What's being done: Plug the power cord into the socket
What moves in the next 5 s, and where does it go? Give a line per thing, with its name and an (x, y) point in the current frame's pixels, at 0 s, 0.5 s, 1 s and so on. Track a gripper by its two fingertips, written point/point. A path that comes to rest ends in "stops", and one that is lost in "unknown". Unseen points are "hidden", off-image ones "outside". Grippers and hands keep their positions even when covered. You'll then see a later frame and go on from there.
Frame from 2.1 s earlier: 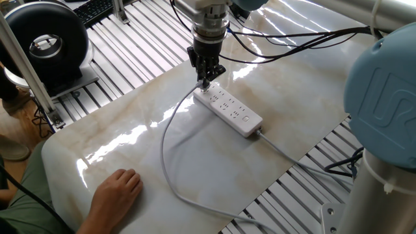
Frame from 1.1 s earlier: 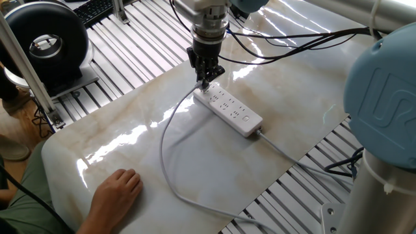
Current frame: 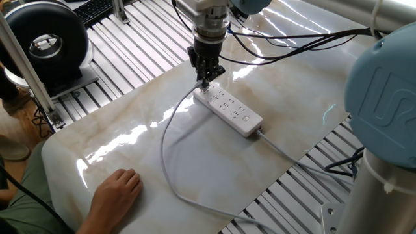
gripper: (203, 83)/(203, 83) (202, 85)/(202, 85) (201, 88)/(201, 88) (200, 90)/(200, 90) (200, 90)/(200, 90) (201, 90)/(201, 90) (202, 92)/(201, 91) (213, 91)/(202, 83) (223, 83)/(212, 75) (236, 72)/(232, 65) (223, 69)/(227, 64)

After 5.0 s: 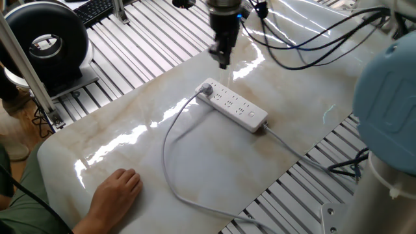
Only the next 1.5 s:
gripper: (222, 68)/(226, 64) (211, 64)/(214, 62) (207, 64)/(208, 63) (203, 64)/(203, 64)

